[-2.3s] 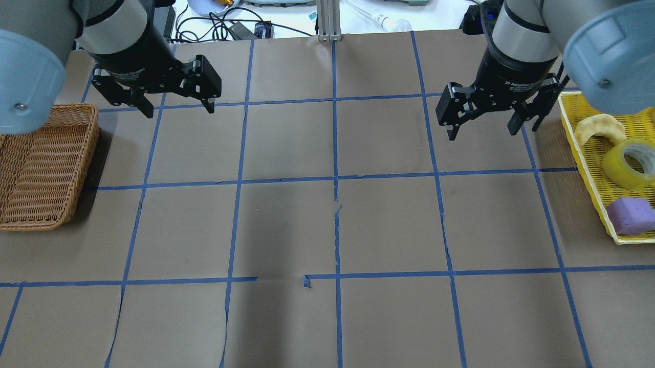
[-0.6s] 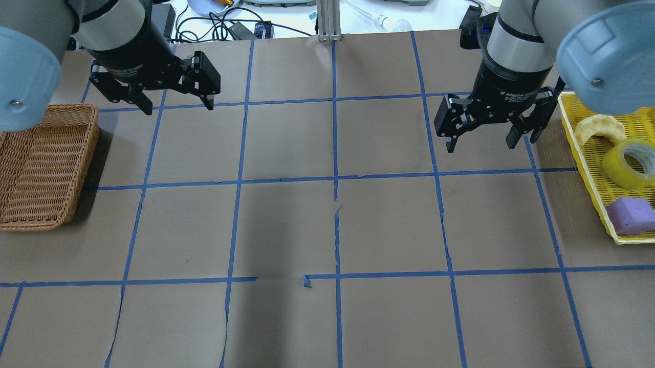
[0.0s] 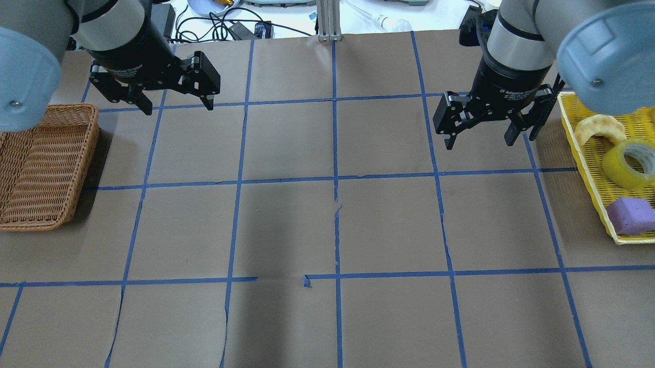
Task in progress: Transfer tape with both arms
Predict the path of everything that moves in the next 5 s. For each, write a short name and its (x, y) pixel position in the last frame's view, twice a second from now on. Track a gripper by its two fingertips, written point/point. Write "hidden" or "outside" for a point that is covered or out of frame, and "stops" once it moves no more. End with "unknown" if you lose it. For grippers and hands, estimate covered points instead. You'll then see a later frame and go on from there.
yellow tape roll: (630, 165) (630, 165) (630, 165) (630, 165) (631, 165) (631, 166) (632, 166) (642, 150) (583, 126) (454, 129) (371, 146)
robot's right gripper: (449, 145)/(504, 142) (469, 111)/(521, 105) (576, 109)/(629, 107) (609, 133)/outside (596, 150)/(639, 153) (596, 156)/(635, 159) (609, 160)/(623, 162) (626, 145)/(636, 146) (566, 117)/(577, 117) (425, 122)/(434, 124) (338, 135)/(346, 137)

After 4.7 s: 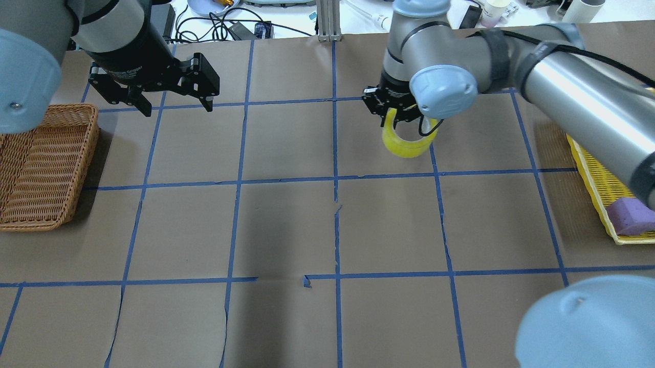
yellow tape roll: (409, 133) (352, 153) (334, 164) (331, 165) (331, 166) (331, 166) (329, 165) (299, 152) (269, 139) (217, 130) (97, 135)
robot's left gripper: (153, 112)/(209, 106) (152, 107)/(207, 103) (151, 106)/(207, 103) (156, 99)/(210, 94) (181, 122)/(228, 105) (259, 166)/(288, 138) (307, 191)/(329, 164) (320, 189)/(331, 175) (295, 159)/(303, 155) (193, 131)/(203, 131) (69, 132)/(78, 134)
robot's right gripper: (387, 124)/(396, 126) (325, 143)/(333, 145) (313, 153)/(320, 156) (310, 139)/(332, 147) (372, 100)/(412, 110) (440, 102)/(490, 106) (430, 97)/(482, 104) (431, 99)/(484, 105) (434, 114)/(489, 116) (435, 117)/(490, 119) (442, 120)/(497, 120)

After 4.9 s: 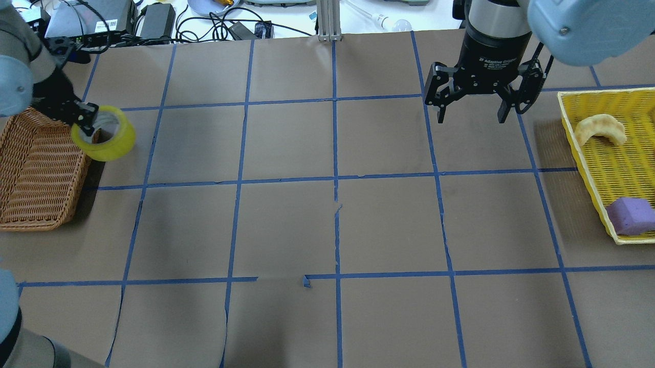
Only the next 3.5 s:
yellow tape roll: (103, 133) (38, 153) (37, 161) (41, 165) stops
robot's left gripper: (79, 131)/(88, 133) (13, 147)/(21, 149) (8, 156)/(19, 161) (14, 125)/(43, 139) (70, 93)/(111, 104) (140, 109)/(195, 110) (183, 117)/(239, 120) (172, 99)/(227, 98)

